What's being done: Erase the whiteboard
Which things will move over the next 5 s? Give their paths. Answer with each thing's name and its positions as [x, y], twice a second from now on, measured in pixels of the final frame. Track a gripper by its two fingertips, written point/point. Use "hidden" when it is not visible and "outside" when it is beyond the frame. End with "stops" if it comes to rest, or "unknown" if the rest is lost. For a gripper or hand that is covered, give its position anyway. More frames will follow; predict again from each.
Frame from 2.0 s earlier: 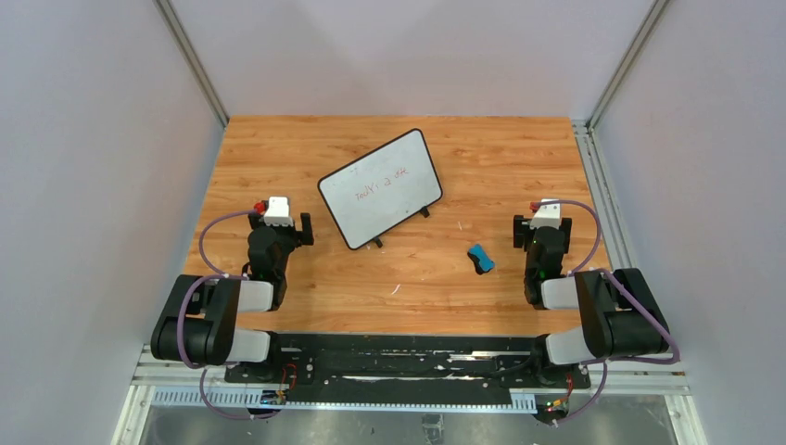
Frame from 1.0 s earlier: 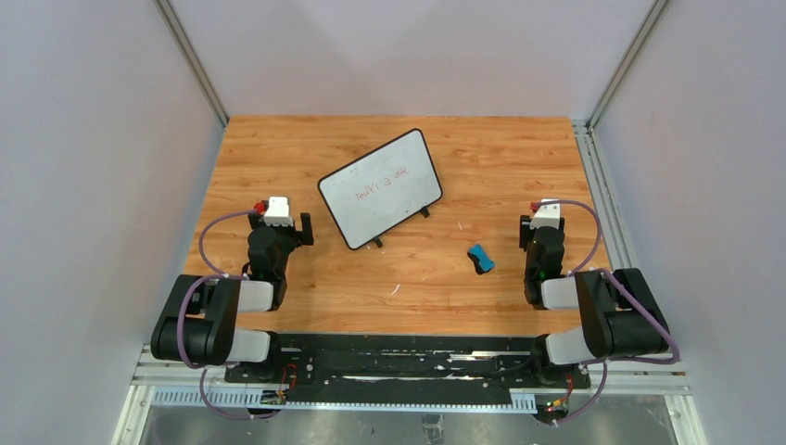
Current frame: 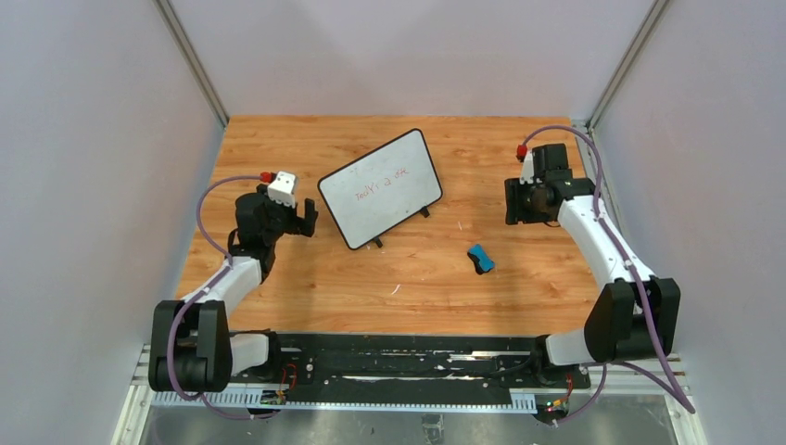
blue eraser: [480, 259] [480, 259] [480, 259] [480, 259] [480, 259] [480, 259] [480, 258] [482, 253] [482, 243] [476, 233] [475, 230]
robot's left gripper: [287, 201]/[317, 211] [287, 211]/[314, 224] [293, 222]/[316, 236] [295, 224]/[317, 238] [295, 223]/[317, 237] [294, 223]/[317, 236] [294, 223]/[316, 236] [293, 223]/[315, 236] [295, 220]/[315, 231] [304, 215]/[320, 226] [312, 201]/[325, 210]
robot's right gripper: [507, 220]/[524, 220] [492, 239]/[509, 238] [474, 258]/[491, 256] [474, 256]/[491, 254] [475, 256]/[489, 254] [473, 262]/[487, 260] [477, 262]/[483, 261] [480, 256]/[485, 255] [481, 246]/[486, 245] [474, 236]/[479, 235] [474, 233]/[479, 232]

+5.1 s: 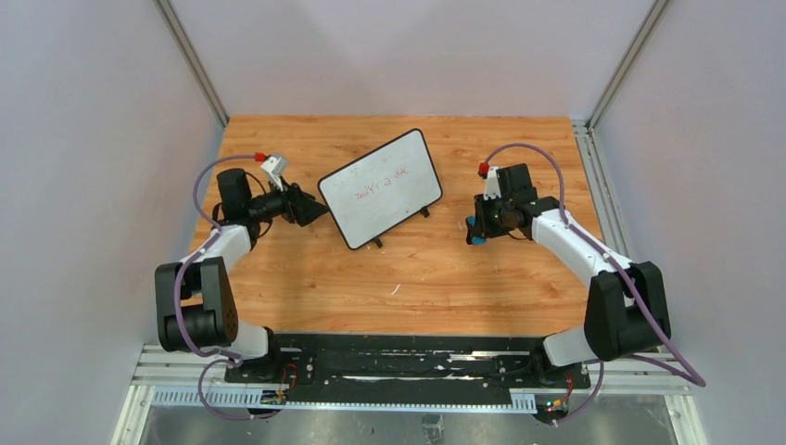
blue eraser: [475, 230] [475, 230] [475, 230] [476, 231] [476, 231] [476, 230] [474, 222] [458, 189] [430, 172] [411, 173] [411, 173]
robot's left gripper: [315, 198]/[329, 208] [323, 192]/[336, 201] [329, 189]/[338, 195] [331, 190]/[337, 194] stops
robot's right gripper: [474, 233]/[478, 232] [474, 233]/[479, 232] [474, 233]/[479, 232] [475, 233]/[480, 232] [475, 234]/[480, 233] [475, 232]/[480, 232] [473, 225]/[477, 224] [456, 192]/[461, 191] [427, 167]/[431, 166] [408, 177]/[411, 175] [412, 175]/[416, 173]

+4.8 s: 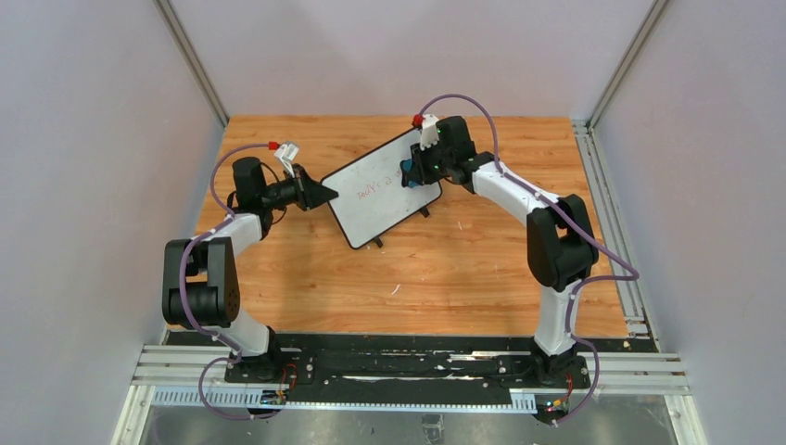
blue eraser: [410, 173] [414, 172] [401, 178] [403, 176] [421, 167] [390, 179] [384, 181] [404, 176] [385, 185] [360, 200] [387, 186]
robot's right gripper: [410, 175]/[414, 173] [413, 175]/[417, 173] [399, 181]/[403, 179] [402, 179]/[406, 177] [424, 168]/[428, 166] [388, 182]/[392, 180] [381, 187]/[384, 184] [407, 178]/[410, 176] [385, 188]/[388, 186] [359, 205]/[363, 202] [391, 187]/[394, 185]

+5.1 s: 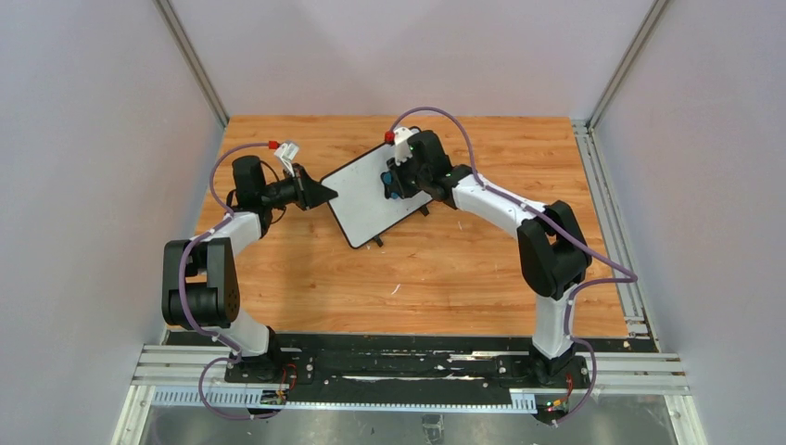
blue eraser: [391, 184] [392, 183] [360, 195] [379, 185] [408, 175] [435, 181] [473, 207] [499, 250] [493, 264] stops
robot's right gripper: [392, 186]/[396, 184] [390, 187]/[394, 185] [360, 199]/[363, 196] [381, 185]/[384, 183] [411, 178]/[415, 176] [428, 174]/[432, 172] [480, 208]/[485, 207] [498, 257]/[502, 256] [491, 266]/[496, 266] stops

